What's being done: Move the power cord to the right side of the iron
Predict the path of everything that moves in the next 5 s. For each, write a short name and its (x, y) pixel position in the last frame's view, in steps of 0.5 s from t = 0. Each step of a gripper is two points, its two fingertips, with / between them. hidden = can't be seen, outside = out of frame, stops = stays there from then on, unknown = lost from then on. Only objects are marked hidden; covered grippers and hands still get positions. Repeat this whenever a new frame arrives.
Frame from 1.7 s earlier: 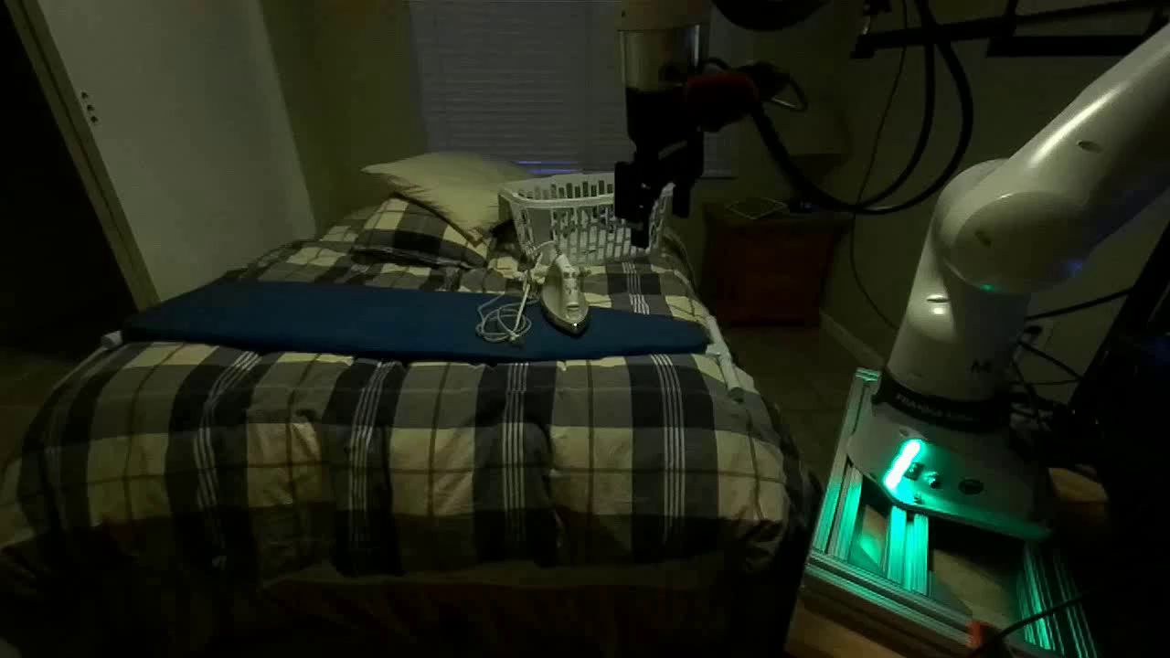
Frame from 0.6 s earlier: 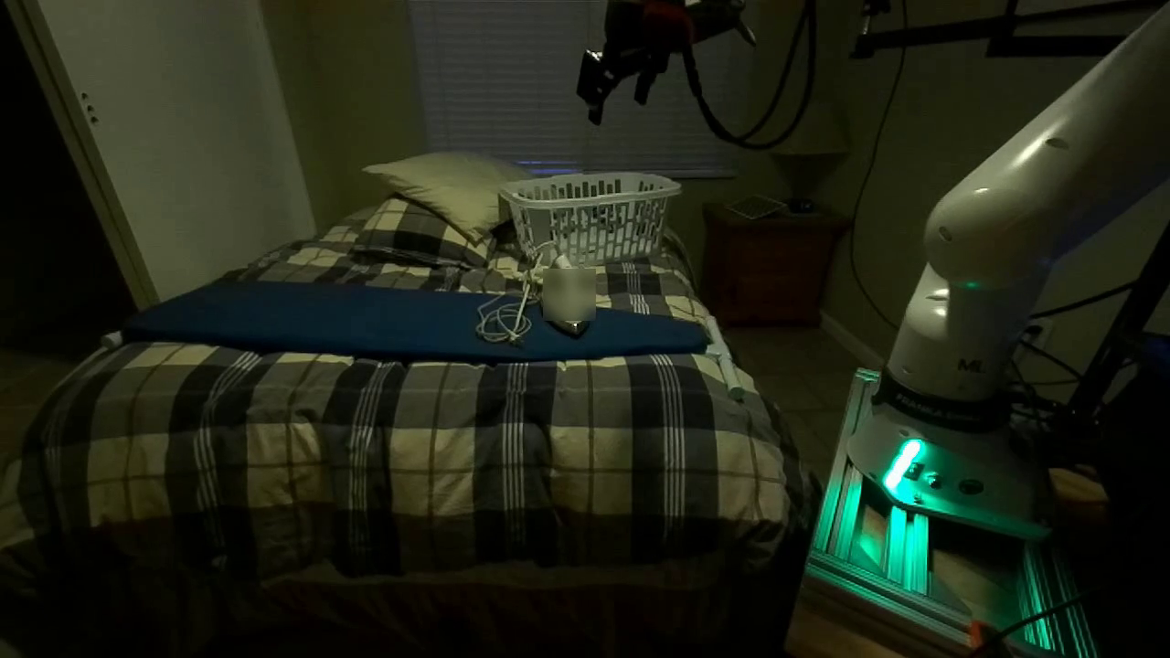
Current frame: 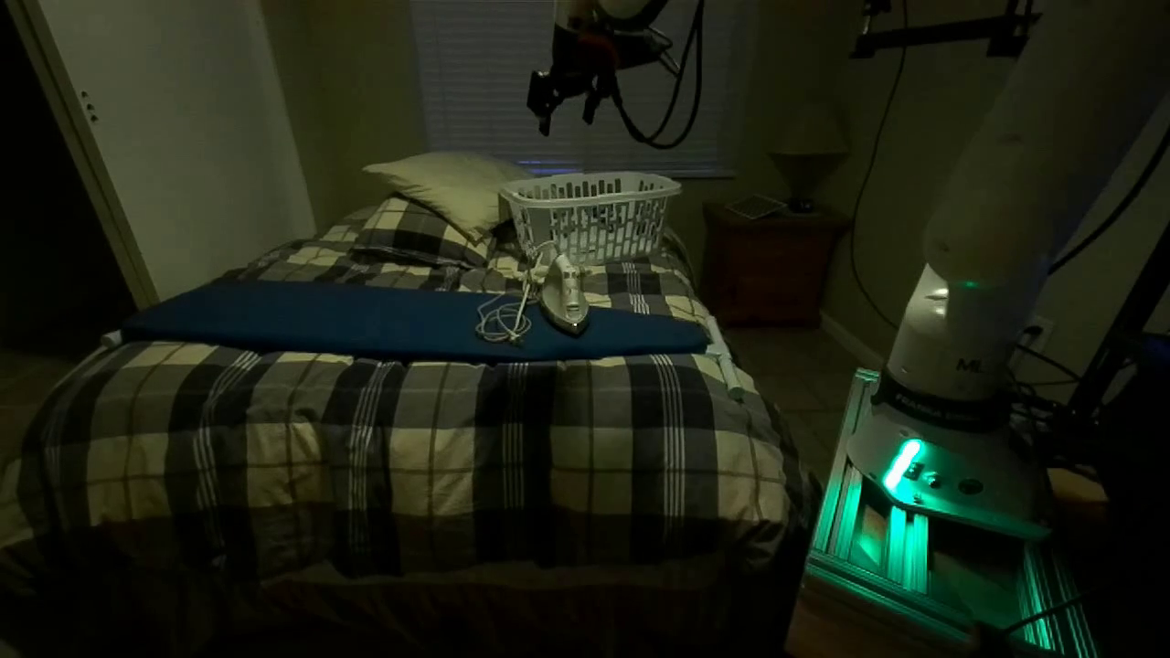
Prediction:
gripper: (586, 120)/(546, 132) (581, 126)/(541, 137) (569, 163)/(533, 166) (541, 212)/(505, 212) (530, 259)/(494, 261) (525, 268)/(489, 272) (525, 267)/(489, 272) (528, 281)/(490, 286) (525, 304)/(488, 311) (516, 304)/(480, 309) (511, 311)/(481, 315)

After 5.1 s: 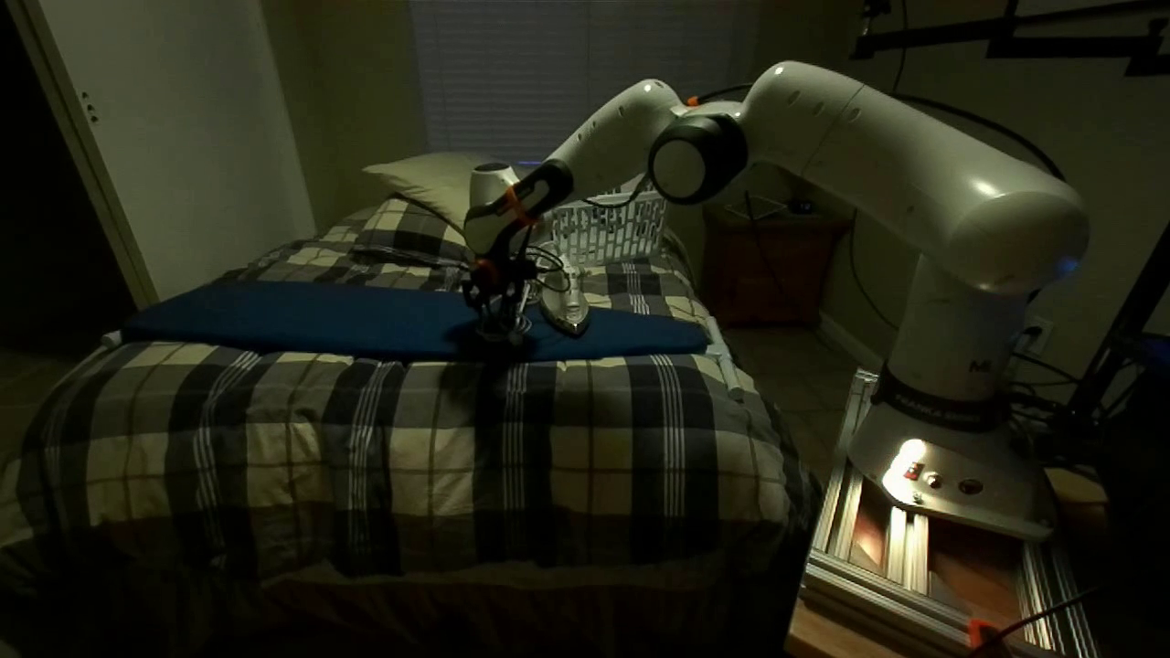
white power cord: (506, 313) (509, 315) (512, 318) (514, 318) (514, 318) (514, 317) (512, 308) (509, 279) (518, 253) (549, 248) (580, 243)
gripper: (507, 314)/(483, 317) (508, 320)/(482, 322) (497, 320)/(491, 320) (500, 319)/(497, 319) (511, 320)/(492, 321) (501, 320)/(499, 320) (499, 312)/(497, 312) (493, 275)/(491, 275) (510, 232)/(508, 233) (553, 203)/(551, 204) (601, 211)/(598, 212)

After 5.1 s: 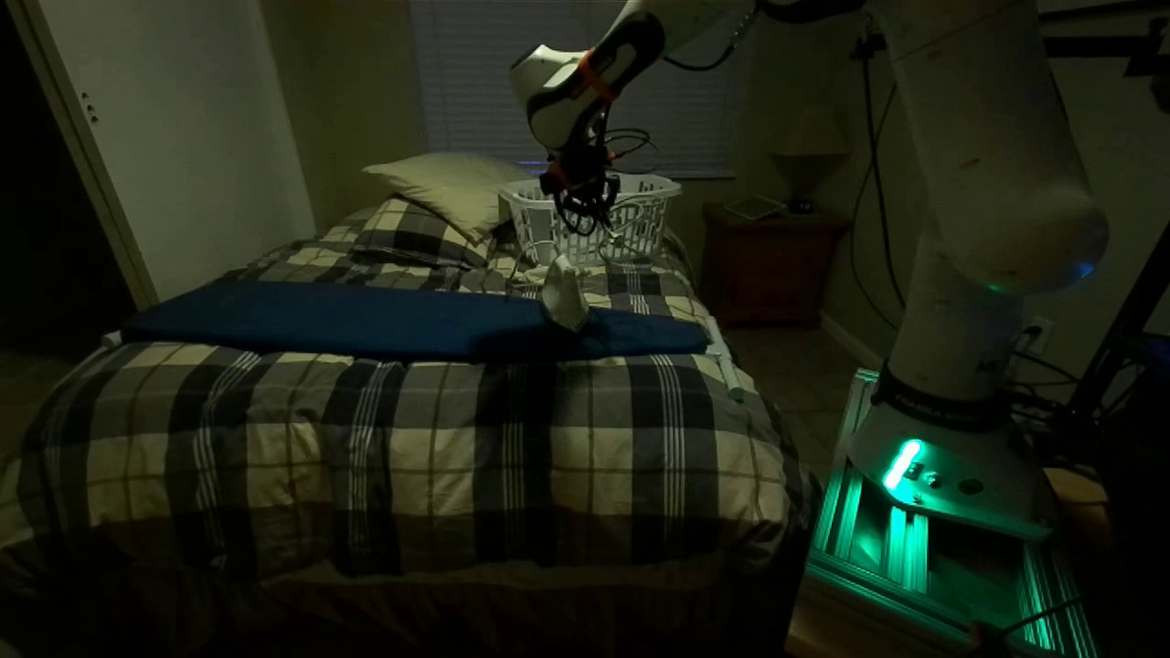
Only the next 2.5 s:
white power cord: (589, 241) (638, 252) (646, 277) (639, 299) (636, 309) (634, 319)
gripper: (608, 222)/(606, 222) (651, 261)/(649, 261) (649, 266)/(647, 266) (642, 268)/(626, 267) (620, 259)/(584, 257) (620, 225)/(577, 233)

